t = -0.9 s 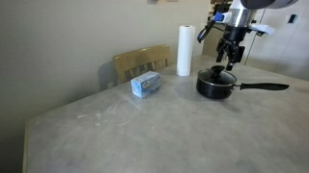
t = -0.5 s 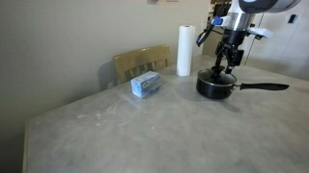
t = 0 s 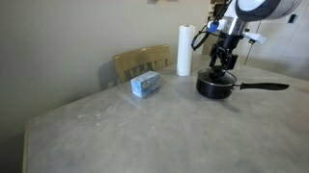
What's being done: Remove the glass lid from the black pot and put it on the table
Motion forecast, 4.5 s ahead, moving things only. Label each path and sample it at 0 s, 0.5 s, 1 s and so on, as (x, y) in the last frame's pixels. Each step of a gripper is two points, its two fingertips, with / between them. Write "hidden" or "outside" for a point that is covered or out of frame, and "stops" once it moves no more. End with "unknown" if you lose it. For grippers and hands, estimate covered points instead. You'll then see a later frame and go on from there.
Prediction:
glass lid with black knob: (217, 76) (216, 75) (217, 75) (218, 74) (220, 80) (214, 99) (211, 106) (212, 112) (215, 118) (218, 124)
black robot gripper: (211, 67)/(221, 75) (212, 71)/(215, 77) (214, 71)/(215, 76) (215, 70)/(216, 75) (216, 76)/(218, 80) (210, 90)/(211, 95) (209, 98)/(209, 102) (210, 103)/(211, 108) (213, 108)/(214, 114) (216, 114)/(218, 120)

